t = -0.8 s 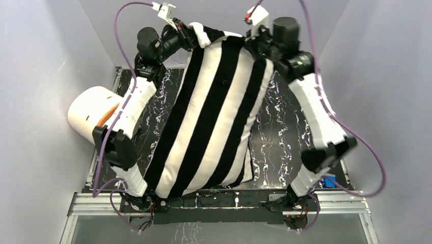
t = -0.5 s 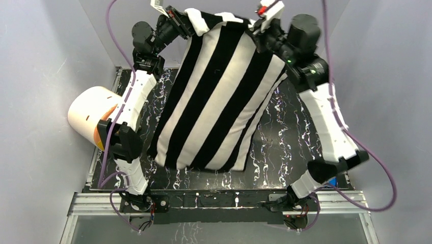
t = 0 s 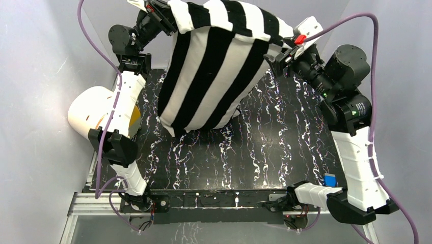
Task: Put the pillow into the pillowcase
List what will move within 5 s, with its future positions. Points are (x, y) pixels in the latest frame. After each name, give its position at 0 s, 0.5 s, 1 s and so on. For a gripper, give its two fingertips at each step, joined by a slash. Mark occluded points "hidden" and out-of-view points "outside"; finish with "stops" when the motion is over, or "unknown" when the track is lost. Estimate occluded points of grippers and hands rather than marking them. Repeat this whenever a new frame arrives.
black and white striped pillowcase with pillow: (215, 64) (211, 66) (206, 72) (206, 73) (208, 73) (209, 74) (220, 69) (238, 61) (198, 152) (211, 139) (223, 129)
robot's left gripper: (194, 5)/(194, 6) (195, 8)/(195, 9) (196, 7)/(196, 8) (197, 10)/(197, 11) (198, 14)/(198, 15) (203, 18)/(202, 19) (203, 17)/(203, 18) (192, 3)/(193, 3) (74, 101)/(75, 106) (201, 35)/(202, 36) (210, 51)/(212, 52)
robot's right gripper: (264, 54)/(282, 38) (251, 52)/(269, 33) (249, 31)/(267, 11) (262, 28)/(279, 7) (275, 27)/(289, 5) (268, 23)/(275, 9) (270, 19)/(270, 19) outside (304, 211)/(304, 211) (289, 46)/(289, 46) (286, 72)/(286, 72)

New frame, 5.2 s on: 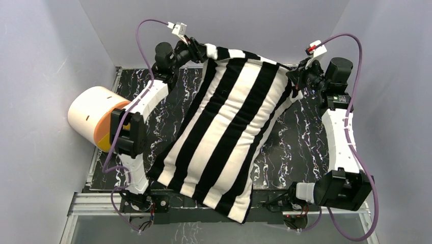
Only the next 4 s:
black and white striped pillowcase with pillow: (225, 132) (231, 132) (237, 133) (233, 121) (227, 111) stops
robot's left gripper: (209, 46)/(215, 48) (209, 73)/(224, 77) (206, 120)/(221, 128) (200, 84)/(202, 85) (198, 92)/(209, 101) (211, 88)/(222, 92) (212, 87)/(226, 91) (182, 78)/(203, 78) (171, 97)/(192, 98)
robot's right gripper: (288, 72)/(288, 72) (302, 89)/(308, 90) (296, 74)/(311, 75) (306, 108)/(312, 109) (296, 86)/(308, 90) (283, 84)/(286, 85) (292, 83)/(300, 87) (280, 86)/(297, 89) (278, 99)/(295, 102)

